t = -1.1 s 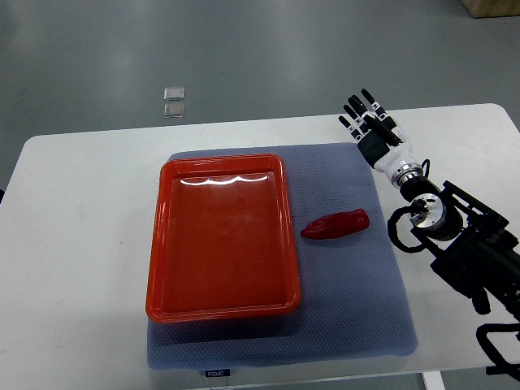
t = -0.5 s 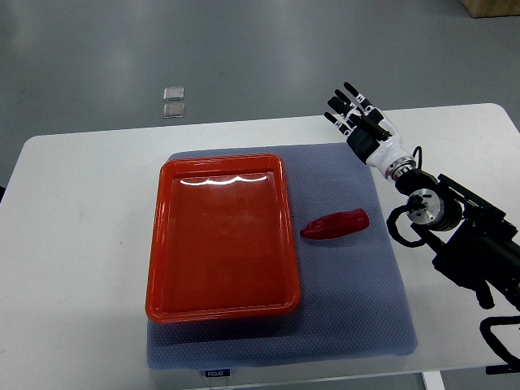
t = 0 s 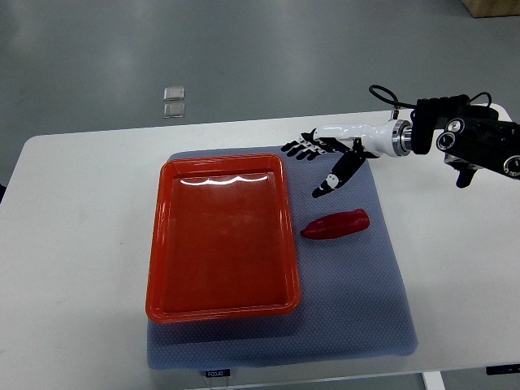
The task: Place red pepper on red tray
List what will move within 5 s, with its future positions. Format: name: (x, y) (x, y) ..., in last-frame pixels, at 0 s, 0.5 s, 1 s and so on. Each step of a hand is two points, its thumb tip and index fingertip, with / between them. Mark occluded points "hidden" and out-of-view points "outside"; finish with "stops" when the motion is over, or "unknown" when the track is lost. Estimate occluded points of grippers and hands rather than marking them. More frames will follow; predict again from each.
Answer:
red pepper: (336, 224) (336, 224) (336, 224) (336, 224) (329, 194) (323, 164) (315, 134) (225, 173) (220, 203) (233, 218) (234, 219)
white and black robot hand: (314, 194)/(283, 149) (328, 209)/(295, 168) (342, 225)/(308, 187) (355, 240)/(321, 205) (348, 207)/(318, 176) (340, 174)/(316, 147) (332, 142)/(313, 119) (243, 178)/(222, 159) (235, 208)/(217, 190) (244, 219)/(225, 198) (232, 212)/(203, 174)

